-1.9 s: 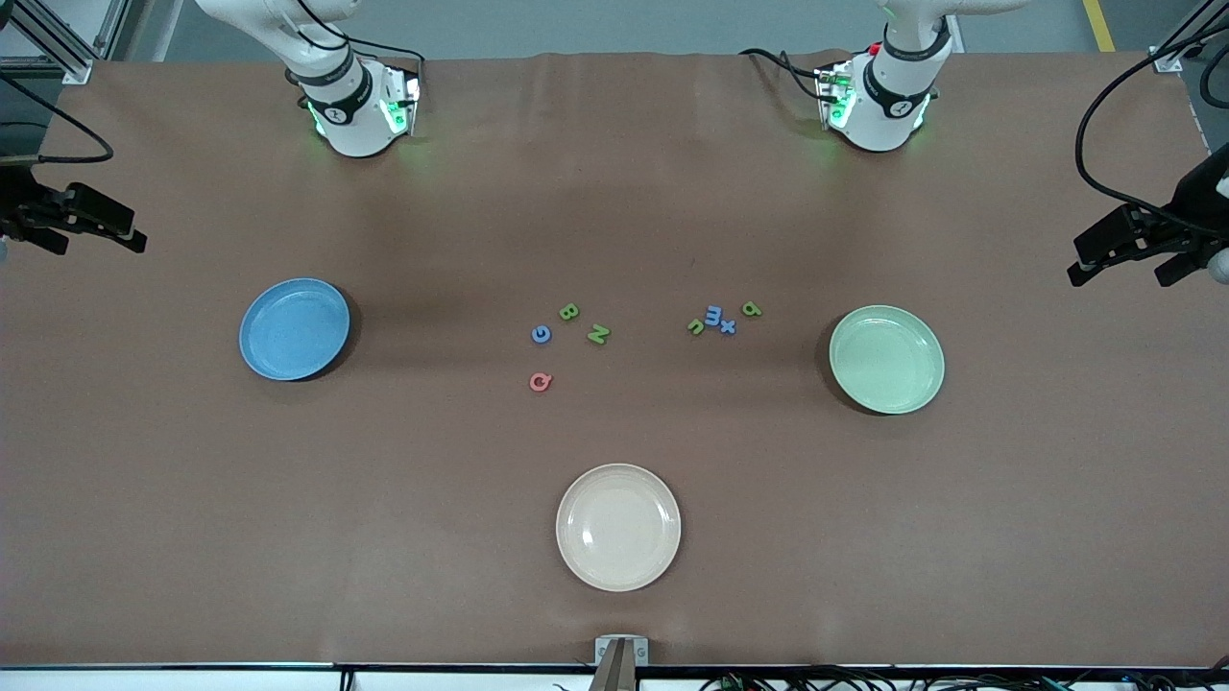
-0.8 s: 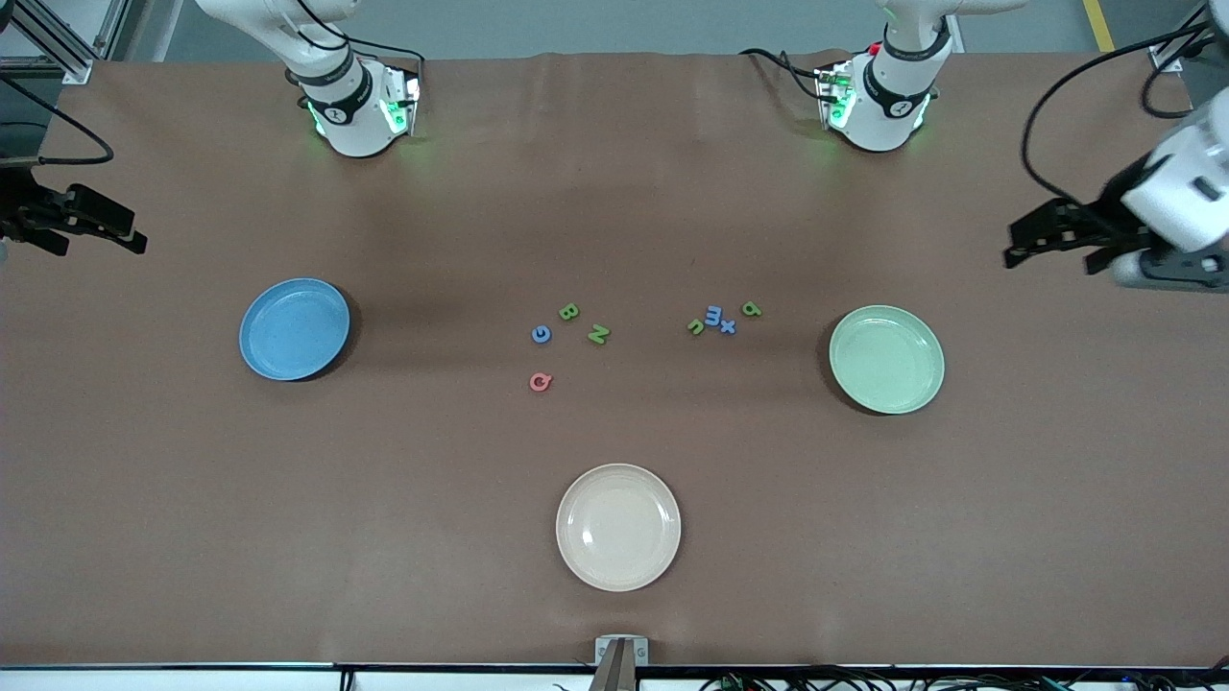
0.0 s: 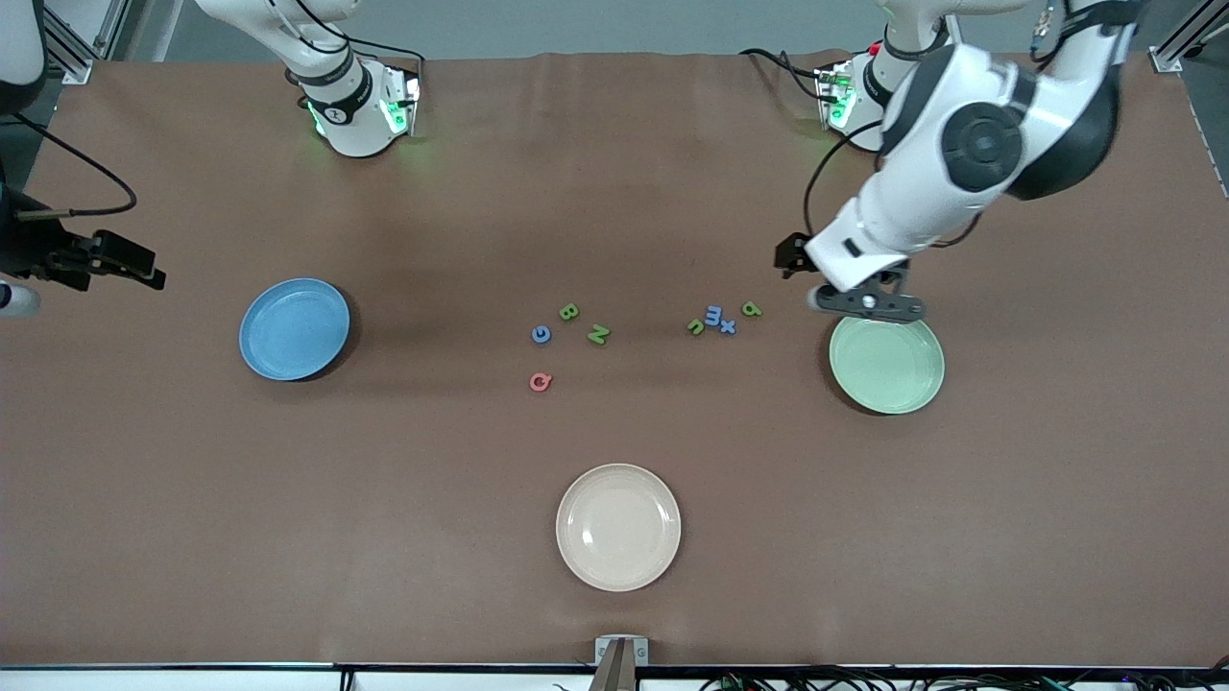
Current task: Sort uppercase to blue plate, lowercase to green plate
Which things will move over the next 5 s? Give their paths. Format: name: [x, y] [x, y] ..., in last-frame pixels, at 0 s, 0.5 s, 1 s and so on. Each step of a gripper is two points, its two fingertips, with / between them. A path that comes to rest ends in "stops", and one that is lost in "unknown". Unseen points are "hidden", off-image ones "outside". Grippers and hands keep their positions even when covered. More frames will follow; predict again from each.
robot's left gripper: [785, 273]/[847, 283] [730, 294]/[783, 304] [722, 300]/[771, 310] [725, 300]/[766, 309] [729, 306]/[766, 315] [737, 312]/[770, 319] [742, 315]/[763, 318] [745, 316]/[765, 319] [794, 326]/[815, 327] [862, 329]/[883, 332] [876, 326]/[897, 329]
robot's right gripper: [93, 285]/[162, 284] [185, 326]/[247, 326] [327, 349]/[385, 356] [449, 363]/[499, 370] [497, 369]/[544, 376] [508, 368]/[552, 375] [521, 372]/[557, 385] [524, 372]/[552, 387] [526, 372]/[550, 385] [532, 375]/[548, 383] [459, 379]/[477, 385]

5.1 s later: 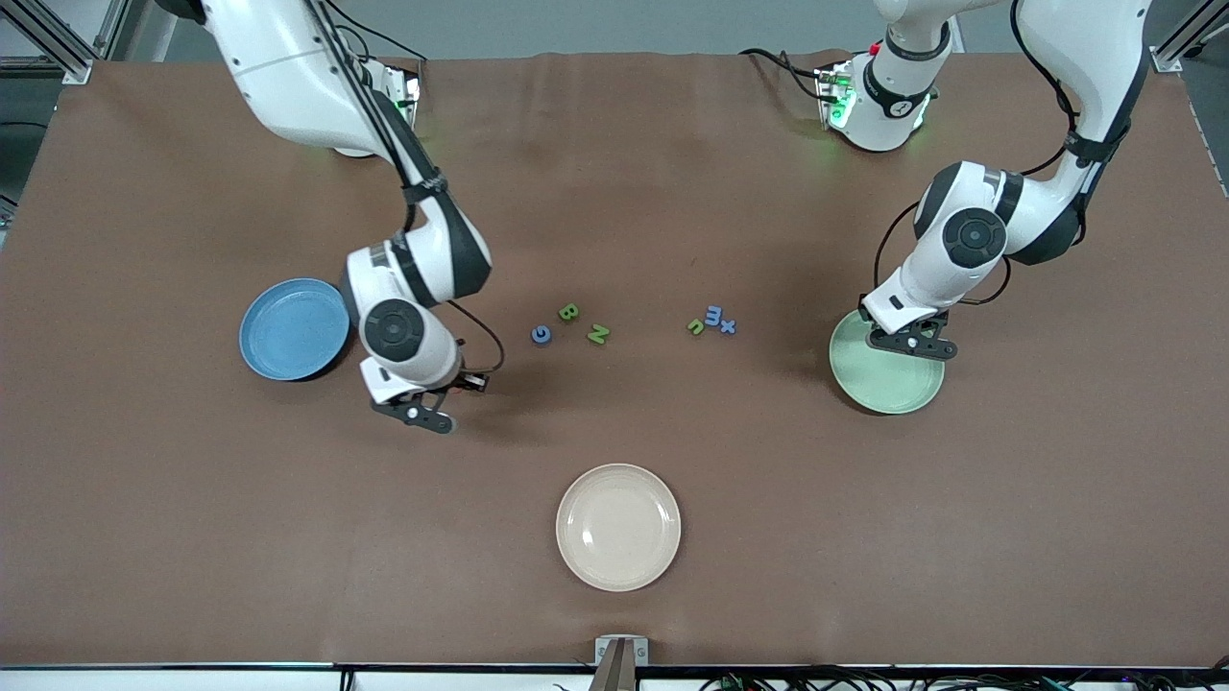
robot's left gripper: [876, 326]/[896, 330] [866, 324]/[905, 333] [811, 324]/[854, 332] [744, 330]/[787, 326] [724, 336]/[770, 322] [718, 334]/[754, 325] [714, 332]/[745, 324] [717, 334]/[746, 327] [724, 334]/[740, 330] [727, 335]/[740, 332] [761, 338]/[775, 335]
robot's right gripper: [447, 377]/[465, 383] [358, 340]/[378, 344] [286, 322]/[306, 326] [276, 318]/[323, 329] [327, 309]/[376, 325] [419, 312]/[462, 336] [492, 328]/[529, 356] [515, 333]/[550, 361] [521, 324]/[555, 350] [525, 324]/[552, 344] [534, 330]/[548, 340]

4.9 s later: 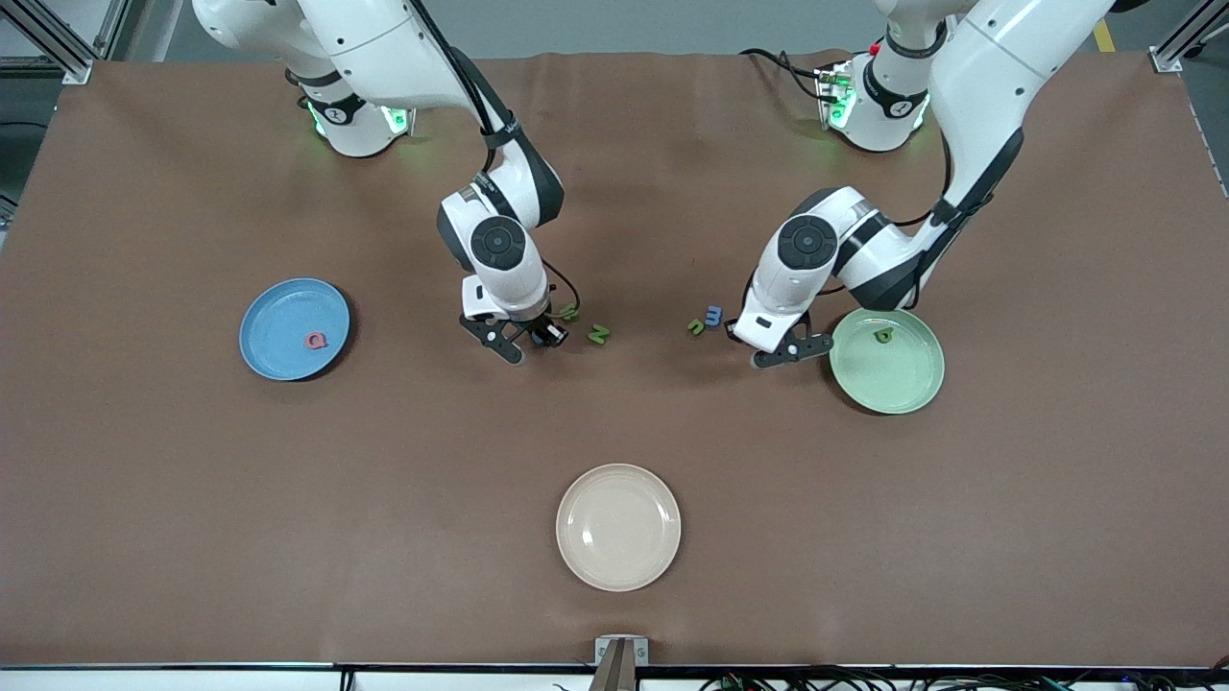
blue uppercase letter G: [541, 334] hidden hidden hidden [269, 328] stops
robot's left gripper: [748, 340]/[762, 337] [813, 341]/[828, 339] [881, 350]/[896, 350] [896, 357]/[911, 357] [897, 358]/[912, 359] [883, 357]/[916, 359] [812, 340]/[858, 344] [734, 309]/[784, 323] [701, 294]/[746, 308] [694, 306]/[730, 315] [698, 308]/[726, 315]
robot's right gripper: [532, 328]/[550, 341] [513, 325]/[528, 335] [374, 327]/[393, 334] [288, 309]/[308, 312] [236, 302]/[283, 306] [286, 302]/[337, 311] [402, 288]/[447, 311] [500, 273]/[536, 303] [540, 292]/[569, 326] [548, 292]/[575, 325] [553, 296]/[575, 321]

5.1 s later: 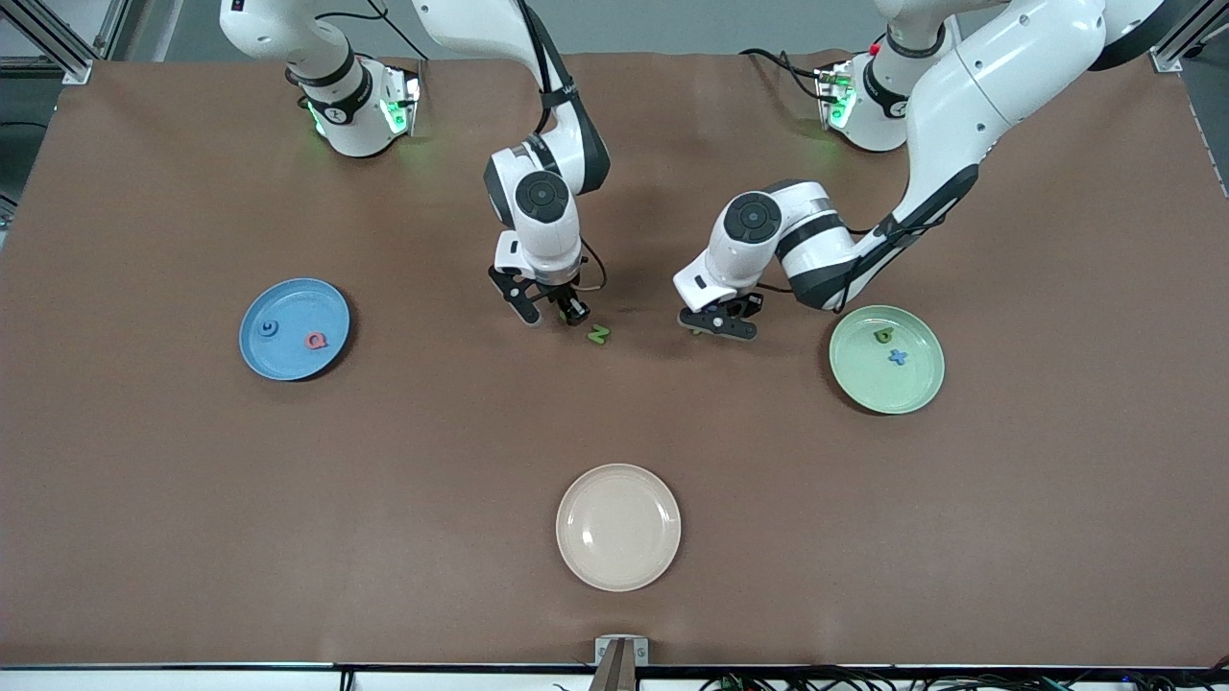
green uppercase letter B: [568, 311] [568, 311] hidden hidden hidden [307, 303] hidden [307, 303] stops
robot's left gripper: [699, 309]/[726, 315] [702, 309]/[721, 313] [707, 313]/[721, 315] [734, 324]/[748, 325] [826, 336]/[840, 337] [859, 346]/[873, 348] [850, 344]/[880, 348] [812, 342]/[863, 345] [732, 336]/[783, 334] [685, 327]/[734, 320] [681, 331]/[722, 321]
robot's right gripper: [554, 298]/[573, 320] [561, 308]/[568, 317] [540, 304]/[549, 313] [445, 311]/[456, 319] [328, 313]/[342, 316] [254, 304]/[287, 306] [318, 297]/[370, 306] [465, 302]/[513, 321] [554, 317]/[595, 345] [582, 330]/[621, 353] [582, 326]/[624, 345]

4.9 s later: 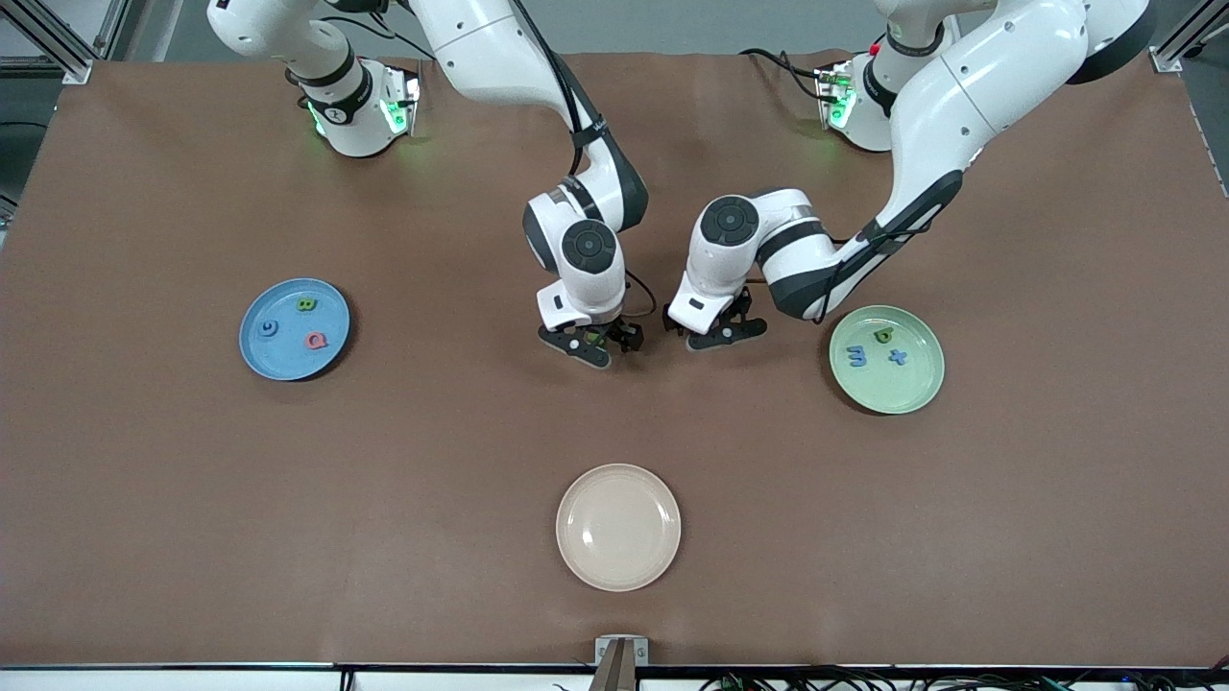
robot's left gripper: [680, 330]/[723, 320] [682, 331]/[713, 324] [689, 329]/[706, 325] [693, 333]/[707, 329] [749, 327]/[765, 324] [833, 316]/[850, 315] [857, 329]/[873, 328] [858, 331]/[876, 331] [844, 332]/[894, 331] stops
robot's right gripper: [583, 326]/[625, 346] [581, 327]/[624, 343] [586, 330]/[619, 341] [590, 332]/[610, 339] [515, 346]/[536, 351] [399, 347]/[423, 348] [314, 321]/[338, 321] [265, 313]/[290, 312] stops

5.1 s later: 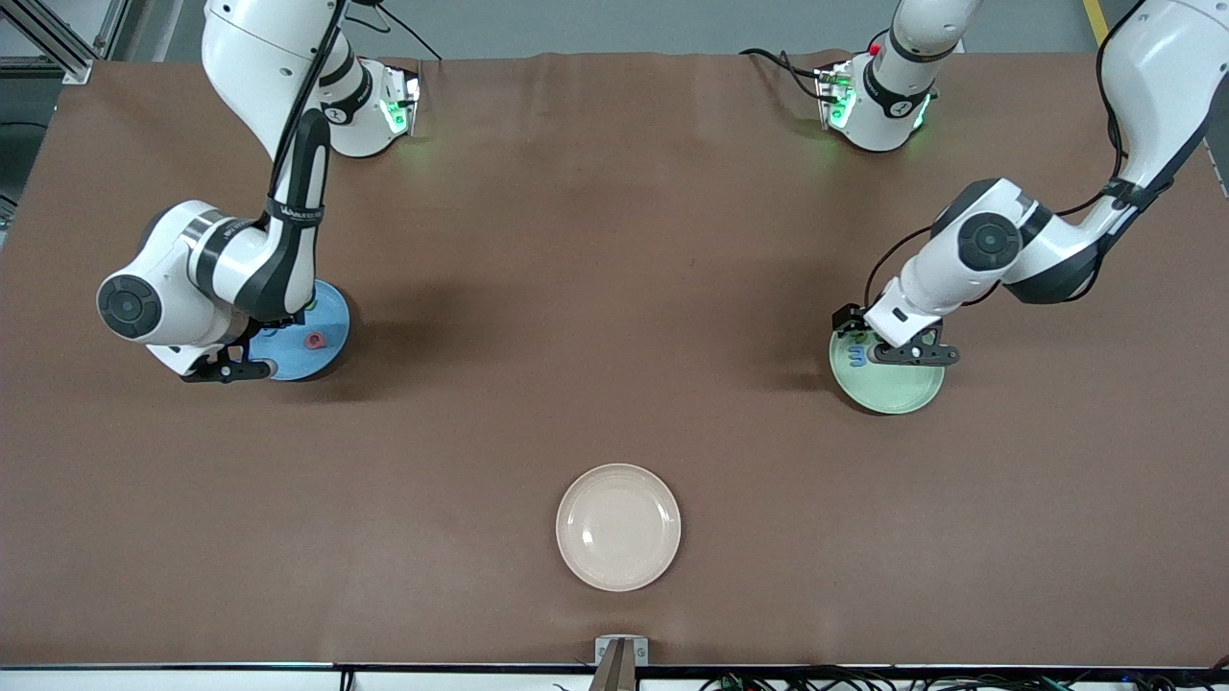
robot's left gripper: [843, 333]/[892, 335] [869, 321]/[920, 328] [939, 327]/[997, 329] [1019, 322]/[1084, 320] [1056, 306]/[1127, 305] [1086, 297]/[1165, 296] [1076, 300]/[1156, 300] [1075, 296]/[1156, 295] [1083, 279]/[1164, 278] stops
robot's right gripper: [267, 321]/[290, 319] [265, 321]/[292, 319] [265, 321]/[292, 319] [250, 319]/[304, 314] [190, 331]/[251, 325] [146, 352]/[212, 345] [140, 351]/[206, 345] [173, 345]/[236, 346] [153, 343]/[219, 347] [151, 328]/[217, 330] [128, 310]/[197, 312]

